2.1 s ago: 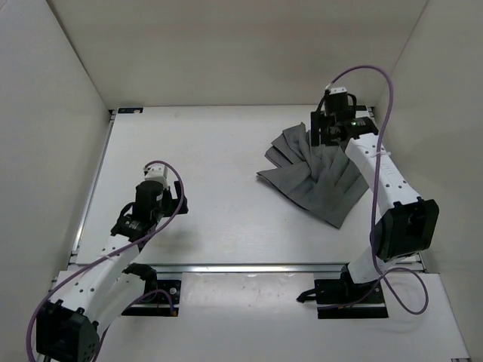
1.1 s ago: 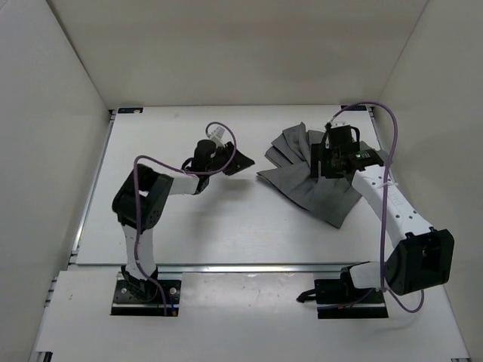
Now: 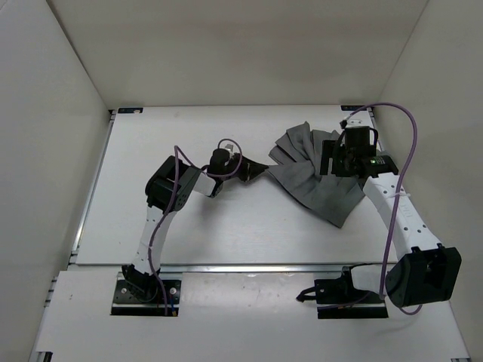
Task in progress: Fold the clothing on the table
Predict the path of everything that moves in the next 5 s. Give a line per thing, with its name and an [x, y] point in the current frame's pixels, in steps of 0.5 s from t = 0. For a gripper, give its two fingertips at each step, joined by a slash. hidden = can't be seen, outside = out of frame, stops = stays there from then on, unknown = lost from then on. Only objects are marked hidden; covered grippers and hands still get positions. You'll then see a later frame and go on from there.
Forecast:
gray pleated skirt: [324, 173] [312, 172] [268, 171] [257, 171] [257, 171] [257, 169] [253, 176] [251, 177] [253, 160] [244, 163] [251, 183]
robot's left gripper: [266, 169]/[267, 168] [246, 169]/[246, 169] [205, 168]/[205, 168] [201, 172]/[201, 172] [201, 173]/[201, 173] [200, 175]/[200, 175] [191, 118]/[191, 118] [188, 123]/[188, 123] [188, 95]/[188, 95] [191, 191]/[191, 191] [188, 195]/[188, 195]
robot's right gripper: [324, 169]/[346, 169] [315, 173]/[336, 171] [278, 213]/[290, 207] [248, 233]/[256, 218] [247, 237]/[253, 222] [249, 225]/[249, 225] [280, 156]/[280, 156] [308, 139]/[308, 139] [303, 106]/[303, 106] [285, 195]/[285, 195] [302, 208]/[302, 208]

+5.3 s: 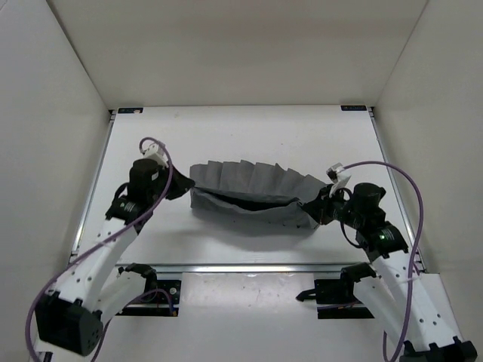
gray pleated skirt: [255, 195] [265, 188] [272, 183] [275, 181] [275, 181] [275, 181] [273, 184] [272, 185] [259, 183] [247, 187] [237, 190]
robot's left gripper: [194, 179]/[194, 179] [217, 148]/[217, 148] [206, 142]/[216, 136] [201, 173]/[212, 168] [198, 182]/[210, 179] [205, 181]/[205, 181] [201, 198]/[201, 198] stops
robot's right gripper: [303, 206]/[303, 206] [312, 182]/[312, 182] [315, 156]/[322, 157] [330, 169]/[341, 173] [336, 185]/[348, 191] [340, 192]/[352, 198] [336, 193]/[345, 198] [334, 191]/[334, 191] [288, 161]/[288, 161] [236, 174]/[236, 174] [211, 190]/[211, 190]

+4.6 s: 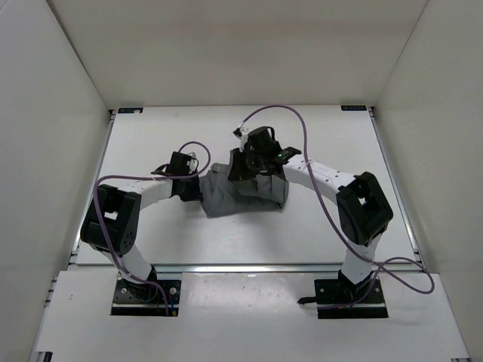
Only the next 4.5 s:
gray pleated skirt: [245, 188] [236, 191] [233, 191] [243, 185] [248, 182] [249, 182] [247, 183] stops
robot's left gripper: [201, 199]/[201, 199] [200, 199]/[200, 199] [197, 200]/[197, 200] [201, 193]/[203, 192] [216, 199]/[216, 199] [220, 198]/[220, 198] [218, 199]/[218, 199] [213, 199]/[216, 197] [203, 190]/[207, 187] [199, 183]/[200, 182]
robot's right gripper: [228, 180]/[228, 180] [207, 192]/[207, 192] [207, 207]/[207, 207] [218, 198]/[218, 198] [225, 194]/[225, 194] [220, 182]/[220, 182] [213, 194]/[213, 194] [210, 194]/[216, 192] [241, 179]/[248, 177] [257, 195]/[264, 195]

